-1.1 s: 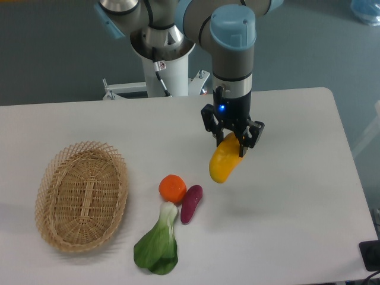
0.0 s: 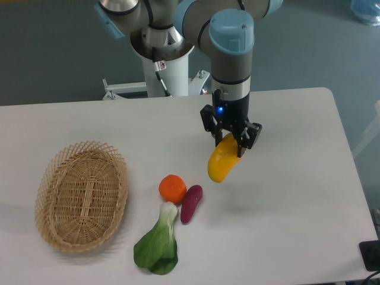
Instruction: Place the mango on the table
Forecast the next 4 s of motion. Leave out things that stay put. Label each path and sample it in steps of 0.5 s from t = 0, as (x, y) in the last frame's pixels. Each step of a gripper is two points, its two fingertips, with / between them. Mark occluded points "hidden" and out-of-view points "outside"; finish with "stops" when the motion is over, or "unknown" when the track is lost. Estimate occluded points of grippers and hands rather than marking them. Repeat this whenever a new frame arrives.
yellow mango: (224, 157) (240, 150) (255, 159) (244, 177) (236, 183) stops
gripper: (238, 155)/(219, 147) (255, 147)/(237, 138) (270, 156)/(253, 147) (258, 172)/(240, 165) (247, 180)/(229, 171) (252, 182)/(225, 169) (260, 183)/(231, 170) (267, 181)/(237, 168) (269, 179)/(240, 164)

